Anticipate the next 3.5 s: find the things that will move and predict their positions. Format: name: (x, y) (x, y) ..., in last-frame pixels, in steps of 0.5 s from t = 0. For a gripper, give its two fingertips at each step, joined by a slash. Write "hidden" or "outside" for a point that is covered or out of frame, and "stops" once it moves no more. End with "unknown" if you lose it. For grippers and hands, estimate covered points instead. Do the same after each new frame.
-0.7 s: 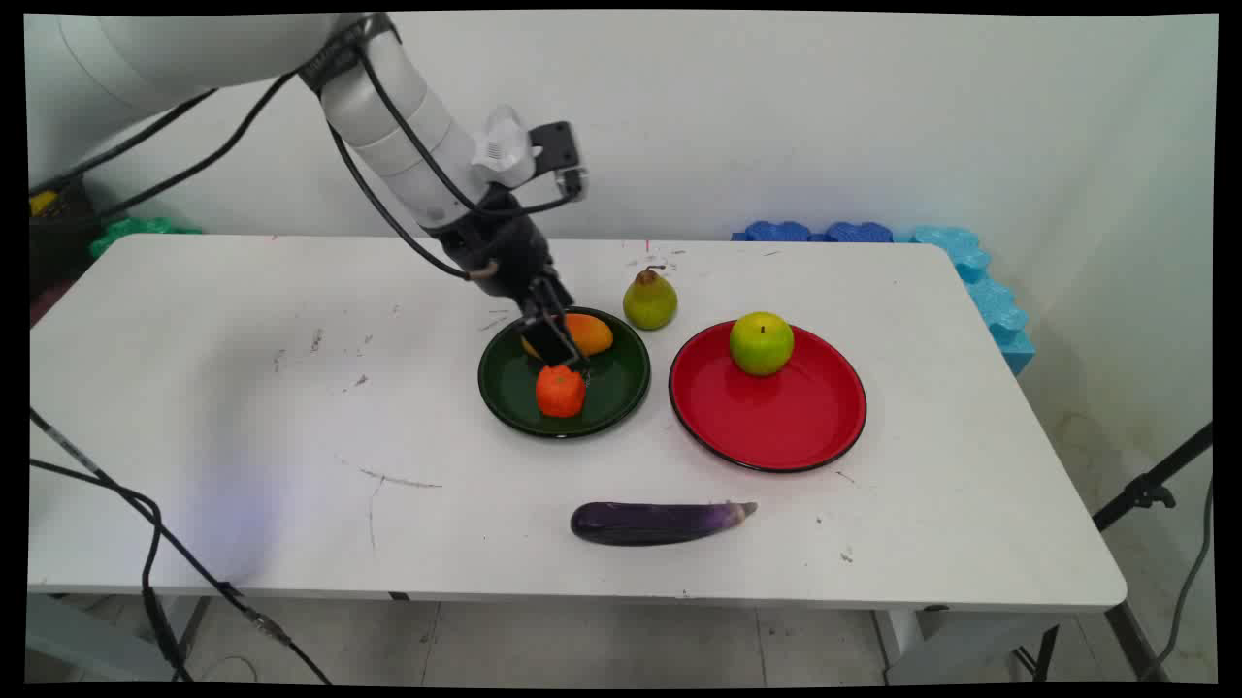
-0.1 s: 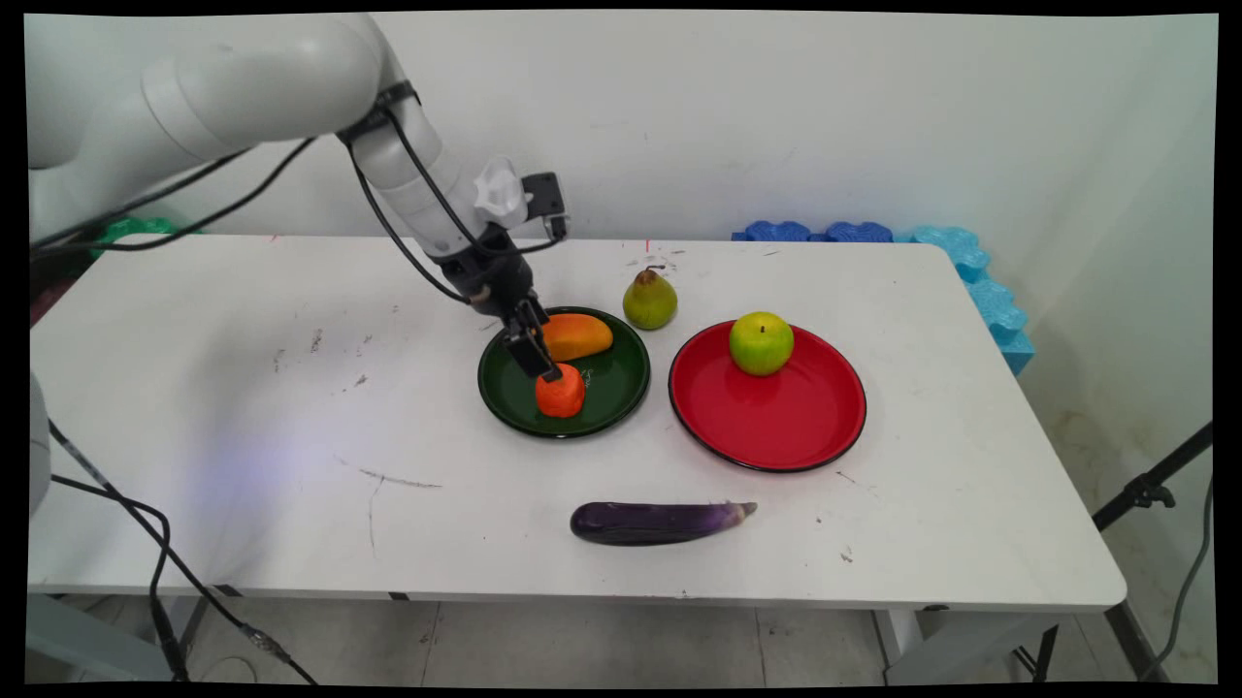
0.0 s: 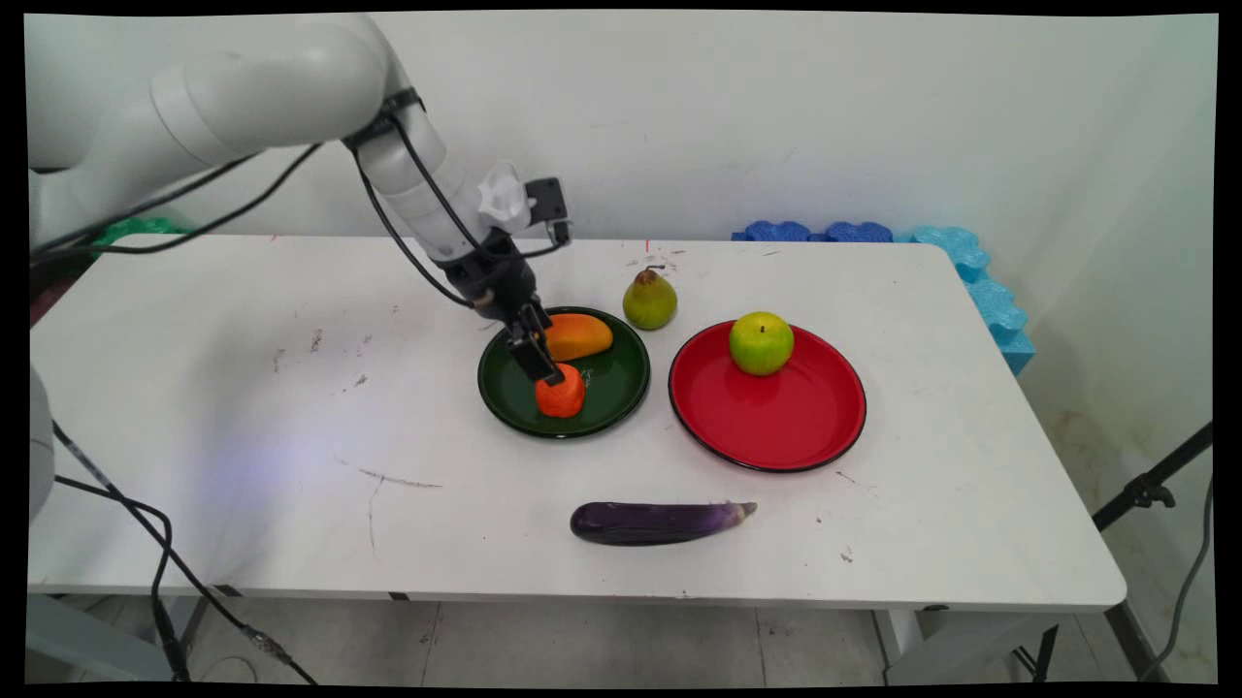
orange bell pepper: (561, 392) (561, 391) (567, 382) (589, 355) (635, 366) (649, 416) (653, 444) (656, 461)
robot gripper: (541, 376)/(559, 378) (557, 387)/(570, 381) (575, 388)/(585, 377) (600, 360)/(609, 349) (650, 370)/(656, 358) (663, 424)/(668, 409) (666, 459)/(672, 443) (668, 481)/(675, 465)

